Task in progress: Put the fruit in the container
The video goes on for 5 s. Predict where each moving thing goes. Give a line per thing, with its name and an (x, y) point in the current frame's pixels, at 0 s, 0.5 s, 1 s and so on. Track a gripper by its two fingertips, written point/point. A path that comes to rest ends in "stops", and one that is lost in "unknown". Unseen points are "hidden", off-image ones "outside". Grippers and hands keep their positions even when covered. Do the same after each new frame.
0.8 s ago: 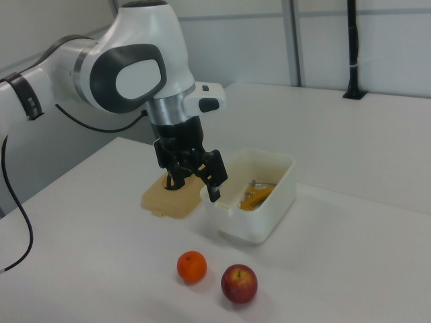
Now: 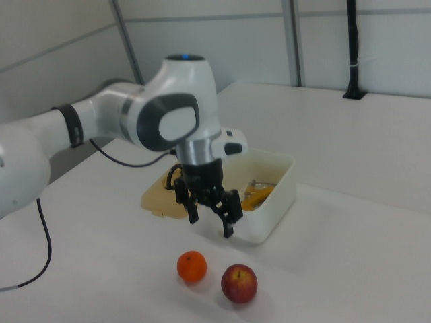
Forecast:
red apple: (239, 284) (239, 284) (240, 284) (242, 264) (246, 207) (249, 179) (250, 204) (249, 210) stops
orange: (192, 266) (192, 266) (192, 266) (192, 266) (192, 266) (192, 266) (192, 266) (192, 266) (192, 266) (193, 266) (198, 241)
gripper: (229, 236)/(197, 224) (244, 276)/(213, 265) (254, 288)/(223, 278) (256, 287)/(227, 278) (258, 205)/(230, 202) (263, 174)/(236, 174) (248, 193)/(220, 187) (217, 231)/(188, 225) (203, 256)/(174, 250) (206, 273)/(179, 269) (212, 257)/(188, 254)

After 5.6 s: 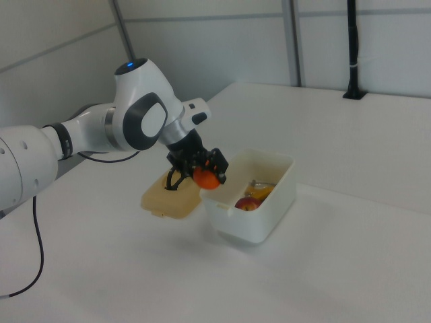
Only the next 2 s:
orange: (208, 174) (228, 173) (225, 204) (224, 211) (224, 211)
gripper: (224, 181)/(201, 179) (243, 180)/(222, 174) (249, 174)/(224, 167) (230, 189)/(205, 181) (194, 197)/(166, 187)

